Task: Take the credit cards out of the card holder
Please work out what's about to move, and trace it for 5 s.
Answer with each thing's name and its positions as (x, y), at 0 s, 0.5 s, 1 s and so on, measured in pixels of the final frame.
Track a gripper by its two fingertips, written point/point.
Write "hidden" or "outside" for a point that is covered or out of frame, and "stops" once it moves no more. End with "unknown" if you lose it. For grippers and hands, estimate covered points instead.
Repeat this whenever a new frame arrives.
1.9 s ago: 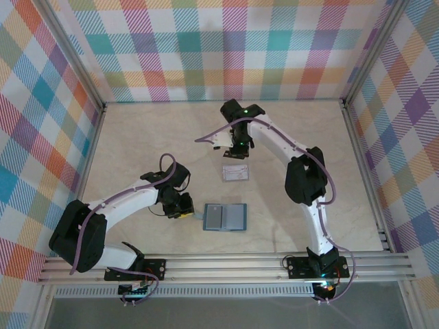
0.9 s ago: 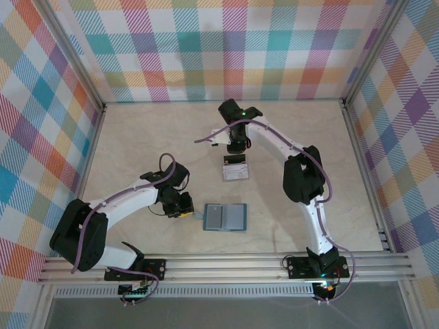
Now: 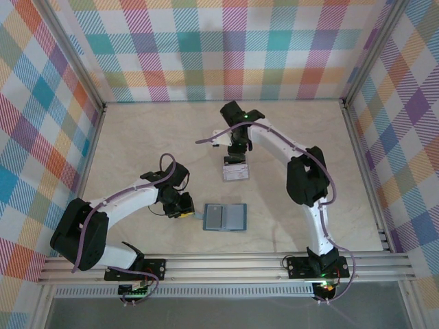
robot's left gripper: (189, 211)/(192, 210) (193, 208)/(196, 207) (200, 201)/(203, 200) (207, 207)/(208, 207) (208, 215)/(208, 215) stops
robot's right gripper: (236, 149)/(236, 140) (233, 144)/(238, 135) (235, 168)/(240, 166) (232, 190)/(235, 191) (228, 194)/(232, 194) (218, 211)/(220, 211) (210, 214)/(212, 214) (213, 215)/(213, 215) (215, 214)/(223, 214) (218, 214)/(232, 213) (226, 214)/(241, 211)

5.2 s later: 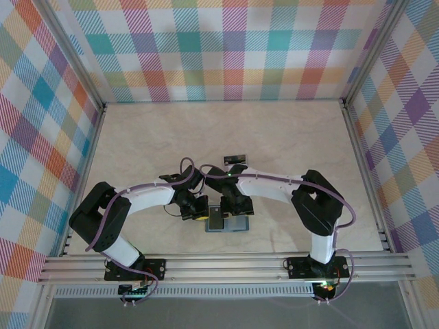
robot's right gripper: (230, 213)/(245, 210) (237, 217)/(252, 214) (234, 212)/(247, 209) (221, 211)/(226, 211) (219, 212)/(222, 212) (217, 212)/(223, 212) (219, 212)/(226, 212) (219, 209)/(226, 210) (223, 212)/(229, 213) stops

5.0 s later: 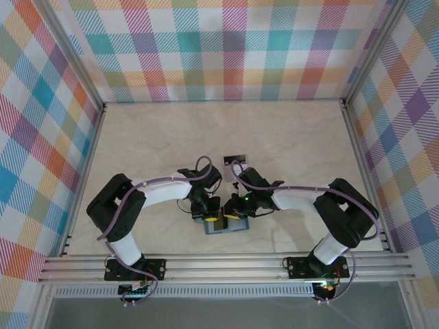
plain dark credit card: (220, 219) (225, 217) (233, 215) (233, 208) (243, 189) (243, 166) (238, 158) (236, 158) stops
robot's left gripper: (217, 218)/(217, 218) (216, 218)/(217, 218) (216, 219)/(216, 218) (214, 212)/(214, 212) (209, 213)/(209, 213) (200, 212)/(202, 212) (194, 212)/(198, 212) (193, 213)/(196, 212) (192, 212)/(196, 212) (183, 205)/(196, 204) (155, 181)/(180, 177)
robot's right gripper: (224, 211)/(227, 212) (226, 212)/(226, 212) (236, 206)/(237, 207) (236, 200)/(237, 200) (241, 182)/(241, 181) (242, 157)/(242, 156) (238, 151)/(238, 151) (237, 154)/(237, 153) (237, 152)/(236, 146) (244, 162)/(248, 139) (271, 171)/(289, 154)

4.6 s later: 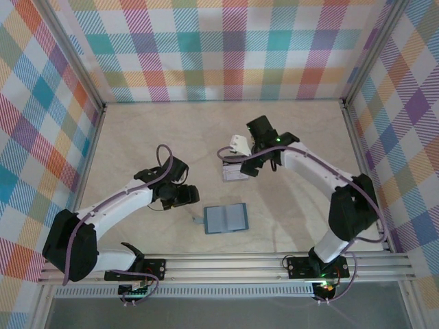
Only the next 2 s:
robot's left gripper: (179, 200)/(196, 198) (146, 176)/(171, 172) (133, 169)/(157, 166) (137, 160)/(160, 158) (140, 160)/(163, 159)
robot's right gripper: (248, 163)/(255, 139) (279, 171)/(299, 159) (291, 163)/(315, 161) (290, 158)/(313, 157) (291, 157)/(315, 156)

